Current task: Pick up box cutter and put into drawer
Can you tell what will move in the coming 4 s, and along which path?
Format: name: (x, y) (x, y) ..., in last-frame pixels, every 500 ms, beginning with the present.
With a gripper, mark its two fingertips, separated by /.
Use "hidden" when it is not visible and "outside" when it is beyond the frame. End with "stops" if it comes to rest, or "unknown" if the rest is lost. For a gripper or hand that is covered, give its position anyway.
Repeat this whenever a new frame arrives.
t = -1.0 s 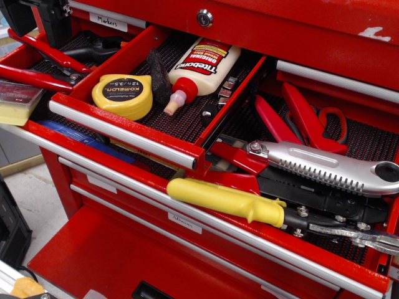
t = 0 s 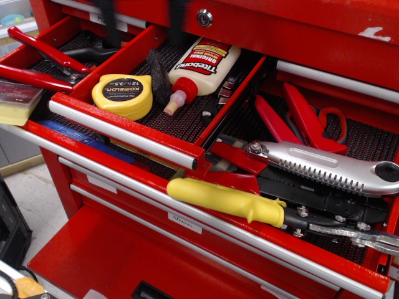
silver box cutter: (327, 168) (327, 168) (327, 168) (327, 168) (327, 168) (325, 168) (311, 146) (246, 103) (160, 77)
black robot gripper: (113, 45)/(176, 43) (241, 96)/(281, 75) (300, 149)/(337, 121) (301, 175)/(337, 146) (304, 189)/(335, 157) (301, 186)/(321, 156) (281, 158)/(304, 134) (217, 96)/(252, 83) (137, 50)/(184, 49)

